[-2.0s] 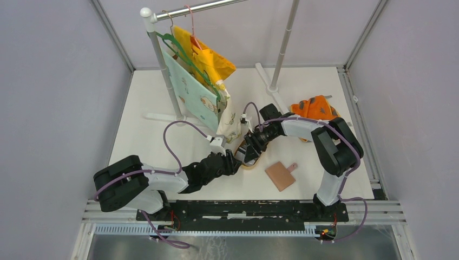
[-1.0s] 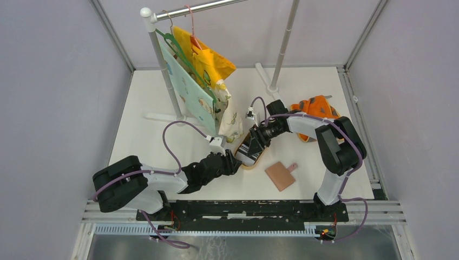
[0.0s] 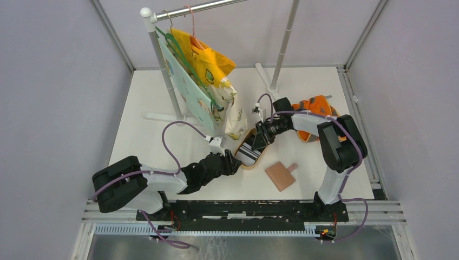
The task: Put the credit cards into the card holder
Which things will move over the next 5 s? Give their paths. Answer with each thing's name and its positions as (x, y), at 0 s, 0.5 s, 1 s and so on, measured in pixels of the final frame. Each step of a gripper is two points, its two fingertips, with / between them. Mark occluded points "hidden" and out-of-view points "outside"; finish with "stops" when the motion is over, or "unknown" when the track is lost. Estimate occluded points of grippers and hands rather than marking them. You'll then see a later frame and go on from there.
black credit card: (257, 144) (260, 142) (263, 139) (267, 141) (264, 150) (263, 152) stops
robot's left gripper: (235, 160)/(241, 161) (235, 160)/(241, 161) (236, 160)/(242, 161) (236, 162)/(241, 165) (240, 156)/(246, 166) (248, 151)/(257, 166) (262, 152)/(265, 159) (264, 157)/(266, 161) (266, 159)/(267, 159) (263, 163)/(263, 163) (264, 165)/(264, 165)
robot's right gripper: (252, 149)/(253, 147) (255, 147)/(255, 146) (259, 141)/(259, 141) (265, 137)/(265, 137) (266, 150)/(266, 150) (267, 152)/(267, 152) (265, 155)/(265, 155) (265, 155)/(265, 155) (265, 155)/(265, 155) (266, 159)/(264, 148) (265, 163)/(264, 148)

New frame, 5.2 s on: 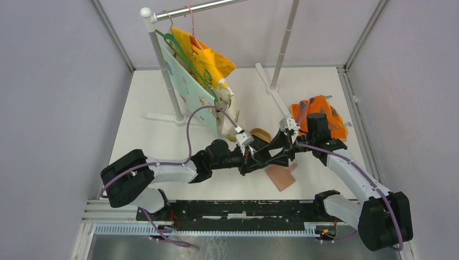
black credit card: (263, 157) (263, 159) (264, 158) (267, 151) (273, 145) (278, 140) (279, 140) (280, 140) (280, 140) (278, 142) (276, 145)
tan leather card holder: (280, 176) (280, 176) (280, 176) (280, 176) (280, 176) (280, 176) (280, 176) (278, 174) (275, 173) (269, 175) (266, 176)
robot's left gripper: (264, 166)/(264, 166) (259, 170)/(259, 170) (259, 171)/(259, 171) (243, 161)/(249, 167) (240, 169)/(248, 174) (276, 182)/(292, 194) (281, 177)/(293, 189) (280, 176)/(287, 183) (284, 180)/(284, 180) (268, 183)/(268, 183) (260, 183)/(261, 184)
robot's right gripper: (265, 162)/(264, 149) (263, 162)/(262, 153) (261, 159)/(261, 159) (268, 147)/(268, 147) (274, 139)/(274, 139) (280, 135)/(280, 135) (280, 135)/(280, 135) (281, 134)/(281, 134) (281, 134)/(281, 134) (281, 135)/(281, 135) (277, 140)/(277, 140)

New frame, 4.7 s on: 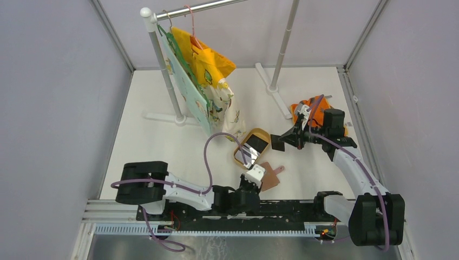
black credit card: (278, 143) (275, 145) (275, 145) (276, 146) (277, 146) (278, 145) (278, 145) (278, 145) (277, 146) (273, 149) (266, 154)
tan leather card holder: (267, 176) (266, 176) (266, 176) (266, 176) (266, 176) (265, 175) (265, 175) (263, 174) (255, 173) (250, 175) (254, 179)
oval wooden tray of cards: (252, 148) (252, 148) (253, 147) (255, 142) (256, 136) stops
robot's left gripper: (261, 183)/(261, 183) (260, 182)/(272, 189) (244, 174)/(244, 174) (248, 159)/(248, 159) (252, 168)/(265, 176) (264, 174)/(276, 184) (264, 176)/(273, 187) (267, 175)/(273, 183) (268, 178)/(268, 178) (250, 177)/(250, 177) (250, 171)/(250, 171)
robot's right gripper: (279, 138)/(279, 138) (277, 140)/(277, 140) (277, 140)/(277, 140) (277, 141)/(277, 141) (278, 140)/(278, 140) (279, 140)/(279, 140) (280, 139)/(280, 139) (280, 139)/(280, 139) (280, 139)/(280, 139) (272, 147)/(272, 147) (266, 150)/(266, 150)

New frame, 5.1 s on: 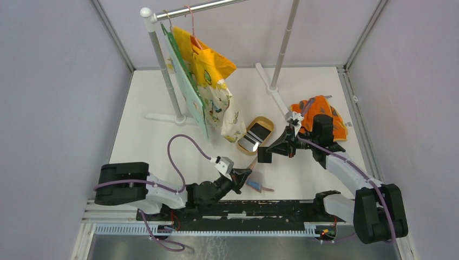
black credit card: (265, 155) (262, 161) (259, 166) (257, 168) (250, 168) (240, 167) (238, 166) (238, 166) (239, 166) (240, 167) (244, 166)
tan leather card holder: (255, 180) (251, 180) (247, 178) stops
robot's left gripper: (251, 169)/(251, 169) (243, 175)/(243, 175) (235, 177)/(235, 177) (230, 177)/(230, 177) (231, 178)/(231, 178) (244, 185)/(245, 185) (217, 183)/(228, 184) (220, 182)/(239, 185) (226, 176)/(244, 179) (226, 178)/(236, 179) (221, 177)/(229, 178)
robot's right gripper: (267, 149)/(267, 149) (263, 155)/(263, 155) (259, 162)/(259, 162) (258, 165)/(258, 165) (253, 169)/(253, 169) (241, 163)/(241, 163) (240, 164)/(240, 164) (239, 165)/(239, 165) (238, 165)/(238, 165) (238, 165)/(238, 165) (244, 162)/(244, 162)

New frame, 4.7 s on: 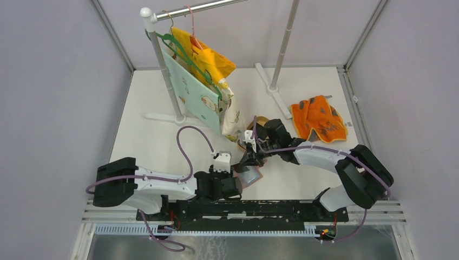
black credit card: (240, 167) (248, 165) (254, 161) (258, 157) (259, 164) (260, 170) (256, 170) (257, 166) (260, 158) (259, 163) (257, 168)
tan leather card holder: (246, 175) (247, 175) (250, 174) (253, 173) (256, 173) stops
robot's left gripper: (221, 180)/(230, 181) (222, 171)/(230, 172) (228, 170)/(238, 172) (233, 171)/(239, 173) (236, 172)/(239, 173) (238, 172)/(245, 174) (244, 168)/(250, 170) (250, 175)/(251, 176) (247, 172)/(247, 172) (247, 177)/(248, 177) (246, 170)/(250, 172)
robot's right gripper: (239, 164)/(239, 164) (249, 164)/(249, 164) (254, 156)/(254, 156) (266, 144)/(266, 144) (272, 157)/(272, 157) (260, 165)/(260, 165) (257, 163)/(257, 163) (258, 159)/(258, 159) (262, 152)/(262, 152) (260, 160)/(260, 160) (258, 161)/(258, 161)

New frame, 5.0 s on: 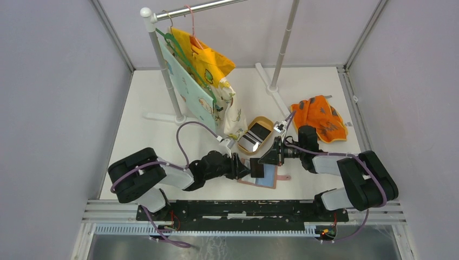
black credit card: (257, 168) (254, 167) (254, 170) (254, 172) (254, 171) (252, 170) (246, 169) stops
robot's right gripper: (258, 160)/(258, 160) (255, 159)/(255, 159) (254, 163)/(254, 163) (254, 164)/(254, 163) (256, 168)/(256, 159) (264, 177)/(260, 156) (267, 187)/(258, 167) (268, 179)/(262, 161) (267, 179)/(262, 159) (265, 175)/(259, 157) (270, 171)/(266, 156)

